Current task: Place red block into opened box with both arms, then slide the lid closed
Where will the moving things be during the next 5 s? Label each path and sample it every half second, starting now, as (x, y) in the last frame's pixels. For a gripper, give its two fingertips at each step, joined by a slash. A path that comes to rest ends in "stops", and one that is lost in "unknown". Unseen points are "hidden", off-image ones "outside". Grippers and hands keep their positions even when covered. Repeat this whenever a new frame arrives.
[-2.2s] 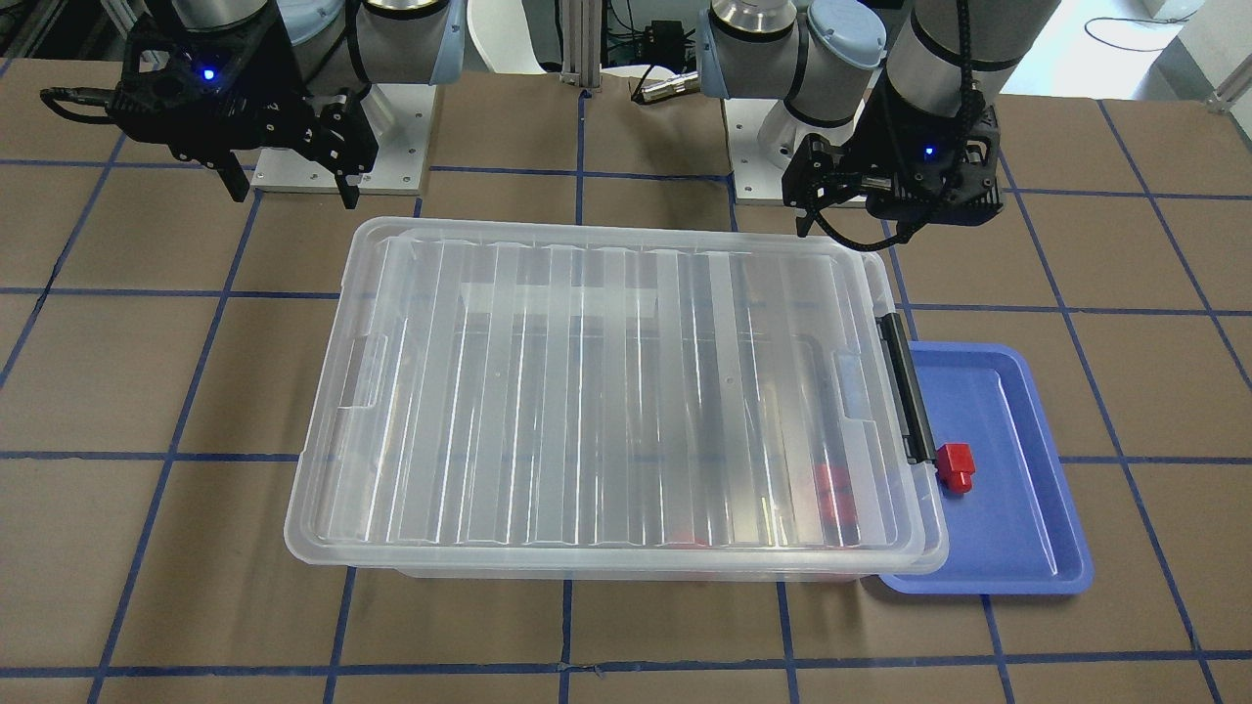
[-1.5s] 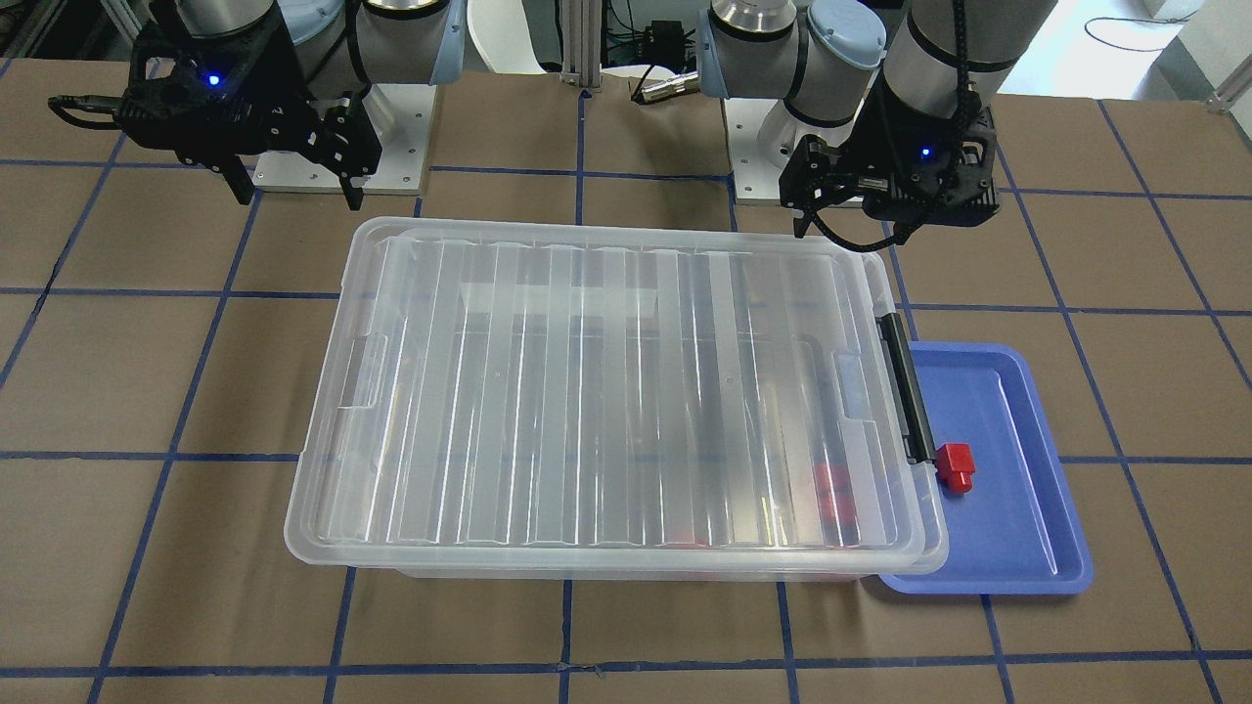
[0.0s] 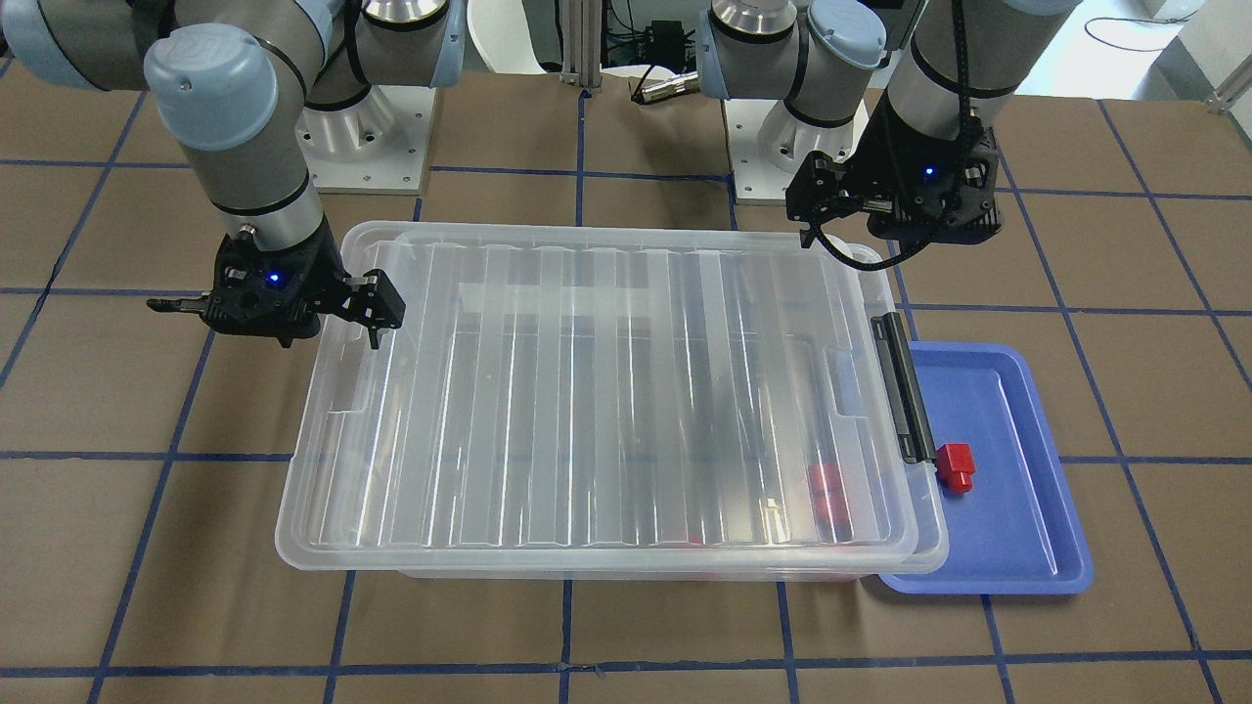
clear plastic lid: (597, 393) (594, 392) (577, 390) (531, 388) (485, 386) (454, 383) (425, 379) (406, 377) stops
robot's left gripper: (896, 246)/(806, 240) (900, 245)/(811, 239) (914, 247)/(823, 242) (992, 276)/(903, 277) (1080, 323)/(994, 324) (1096, 371)/(1013, 370) (1077, 416)/(999, 413) (1044, 443)/(972, 439) (1020, 455)/(953, 451) (1006, 460)/(943, 457) (991, 461)/(930, 459)
robot's right gripper: (377, 344)/(295, 340) (361, 353)/(278, 348) (332, 358)/(248, 353) (282, 359)/(196, 356) (231, 356)/(143, 356) (179, 349)/(89, 352) (156, 344)/(64, 347) (151, 343)/(59, 346) (147, 340)/(54, 343) (136, 308)/(40, 309) (111, 216)/(8, 212)

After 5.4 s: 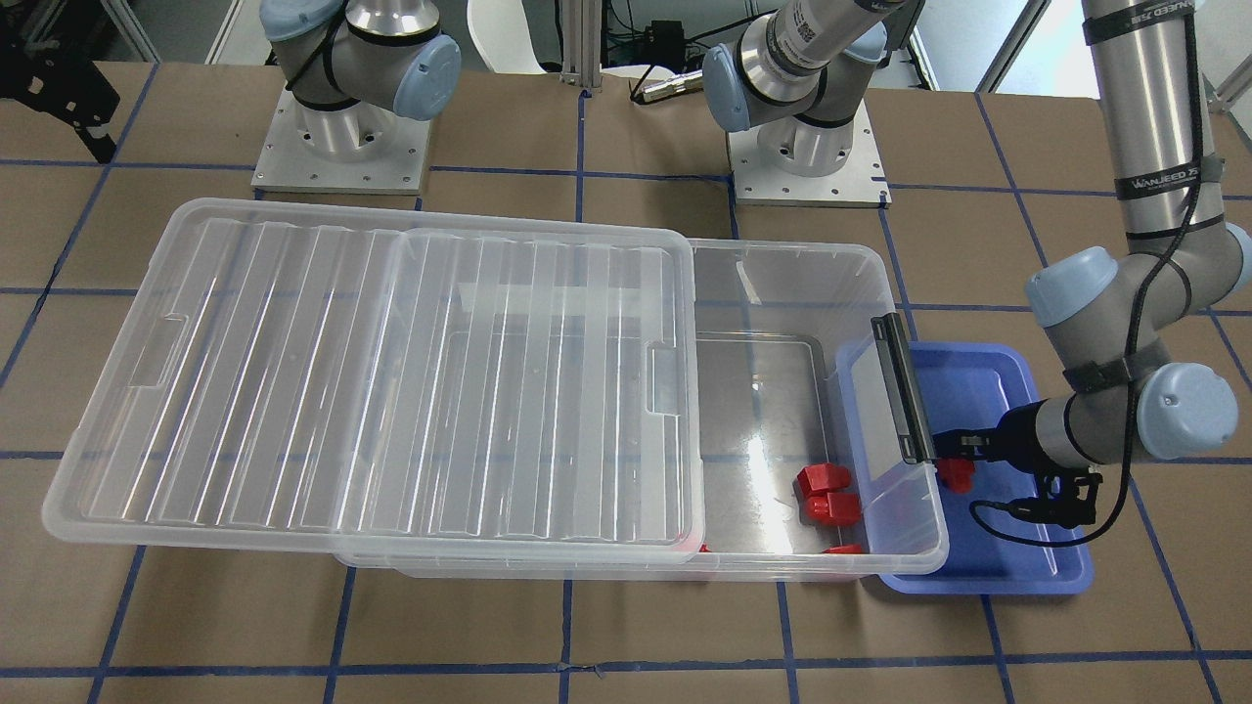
red block: (955, 465) (973, 470) (994, 457) (1019, 410) (1045, 363) (955, 365) (843, 376) (807, 393) (784, 410) (776, 425) (769, 436)
robot's left gripper: (983, 458)/(925, 455) (964, 460)/(942, 459) (1003, 465)/(979, 464) (1066, 425)/(1037, 424) (1055, 347)/(1023, 346) (923, 340)/(892, 339) (839, 360)/(811, 360) (803, 379)/(778, 379) (785, 399)/(760, 399) (777, 416)/(753, 416) (771, 421)/(748, 420)
robot's right gripper: (107, 158)/outside (198, 163)/(94, 157) (271, 164)/(168, 158) (271, 171)/(167, 165) stops

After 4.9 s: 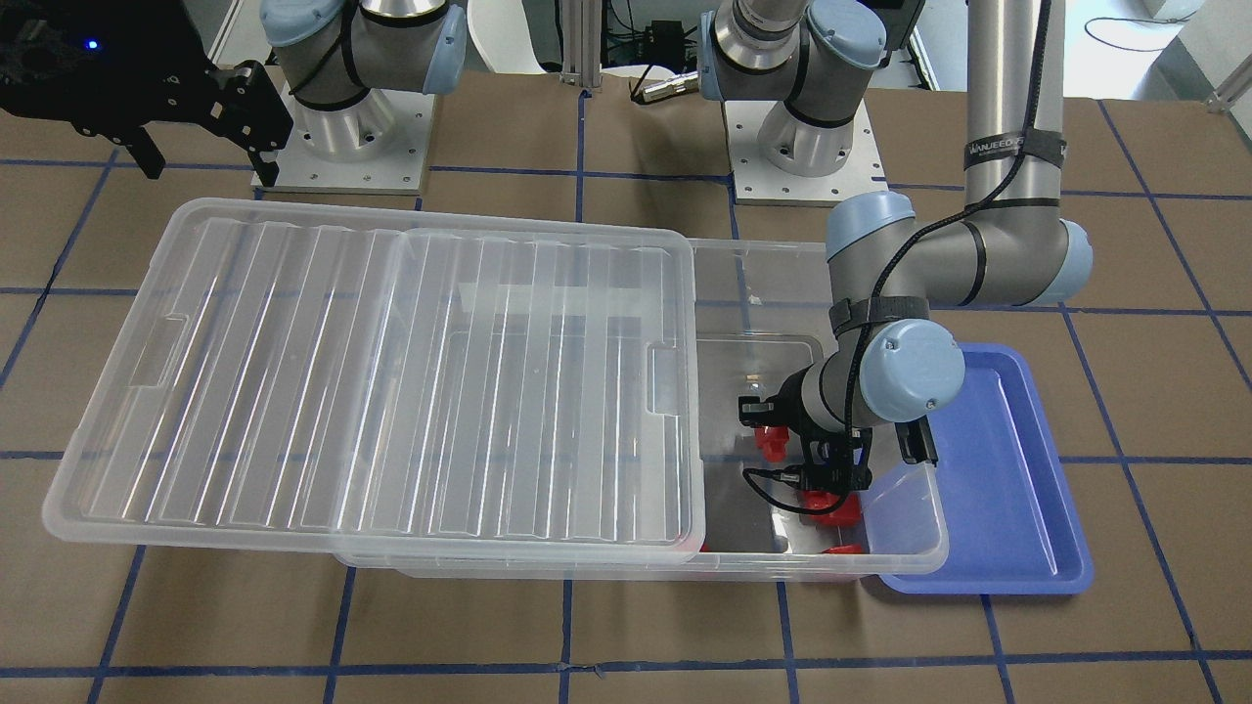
clear plastic lid: (403, 375) (403, 375) (403, 375) (403, 375) (403, 375) (406, 377) (410, 379) (455, 384) (518, 388) (579, 391) (606, 392)
robot's left gripper: (773, 420)/(749, 420) (772, 419)/(745, 418) (813, 424)/(746, 423) (865, 396)/(785, 395) (919, 292)/(825, 289) (926, 238)/(830, 234) (892, 210)/(799, 204) (888, 198)/(796, 188) (884, 196)/(794, 187) (890, 197)/(800, 188) (893, 198)/(804, 190)
robot's right gripper: (269, 180)/(163, 172) (269, 180)/(164, 172) (256, 185)/(149, 179) (131, 196)/(23, 192) (73, 256)/outside (124, 311)/(35, 313) (136, 315)/(50, 316) (175, 323)/(90, 324) (245, 333)/(162, 331) (295, 336)/(212, 335) (330, 334)/(246, 337)

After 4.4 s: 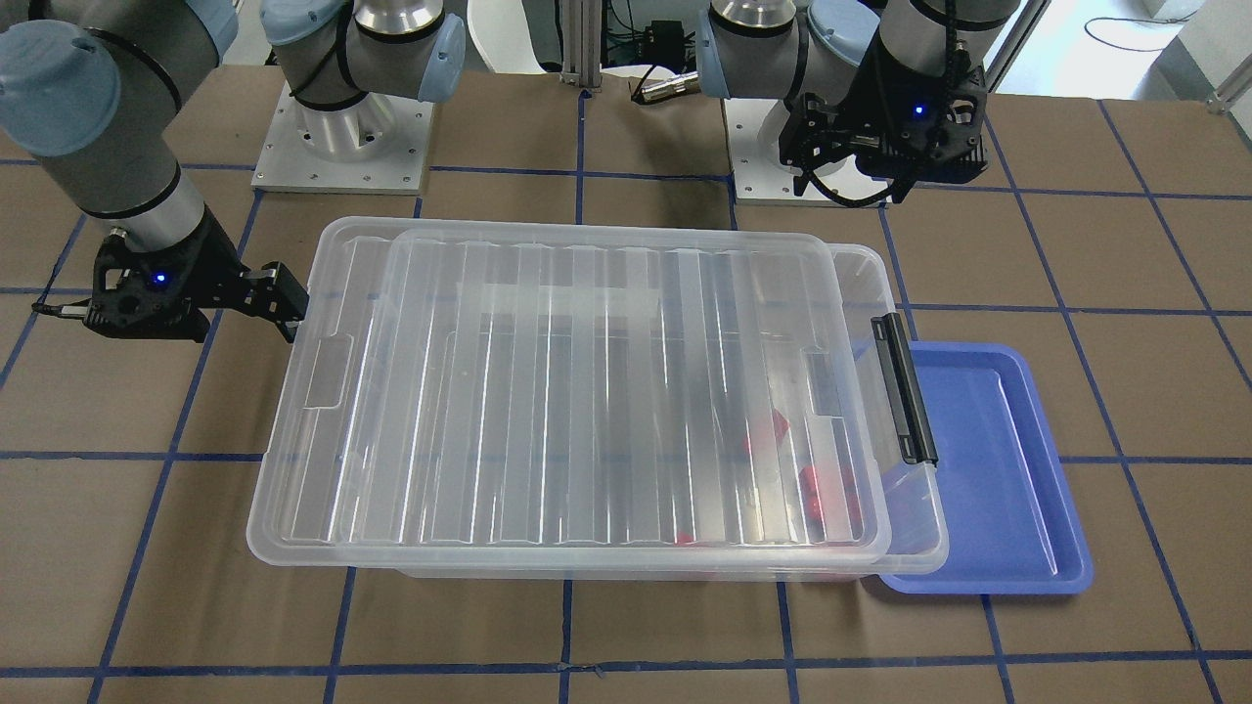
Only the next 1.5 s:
clear plastic lid: (575, 391) (602, 392) (620, 393) (620, 393)
robot's right gripper: (291, 336)/(207, 335) (328, 334)/(244, 337) (329, 338)/(243, 340) (318, 280)/(223, 283)

